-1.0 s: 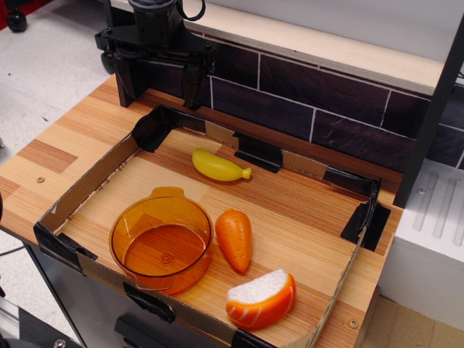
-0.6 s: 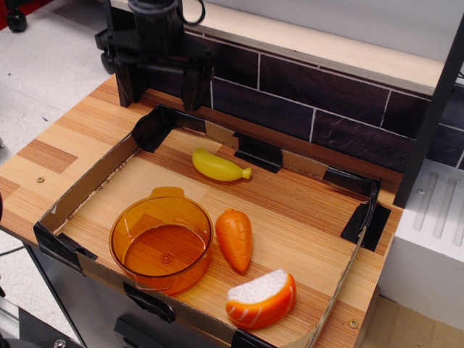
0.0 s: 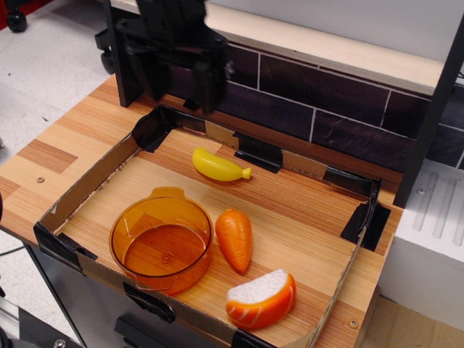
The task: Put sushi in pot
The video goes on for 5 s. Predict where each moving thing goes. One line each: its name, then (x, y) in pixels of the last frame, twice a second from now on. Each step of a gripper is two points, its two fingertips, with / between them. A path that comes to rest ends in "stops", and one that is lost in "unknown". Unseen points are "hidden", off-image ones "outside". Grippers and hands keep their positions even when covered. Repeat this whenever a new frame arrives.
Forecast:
orange and white salmon sushi: (262, 299) (262, 299) (262, 299) (262, 299) (262, 299) (262, 299) (261, 301) (242, 249) (202, 186) (162, 194) (154, 228)
black robot gripper: (157, 98)/(208, 112) (193, 158)/(236, 186) (206, 209)/(245, 246) (217, 241)/(253, 284) (230, 268)/(267, 317) (237, 282)/(271, 328) (247, 294)/(269, 326) (227, 240)/(249, 269) (187, 176)/(208, 204) (149, 184)/(166, 212) (141, 218)/(157, 248)

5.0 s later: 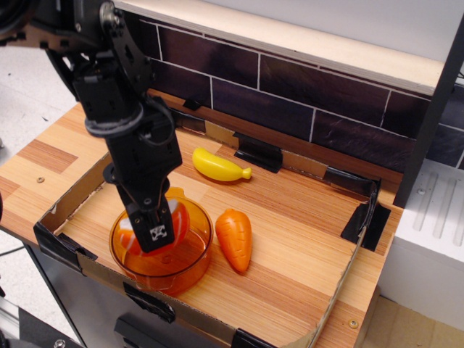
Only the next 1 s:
orange and white salmon sushi: (154, 228) (157, 238) (158, 252)
black robot gripper: (141, 218)/(157, 248) (145, 226)/(163, 257) (143, 229)/(168, 265)

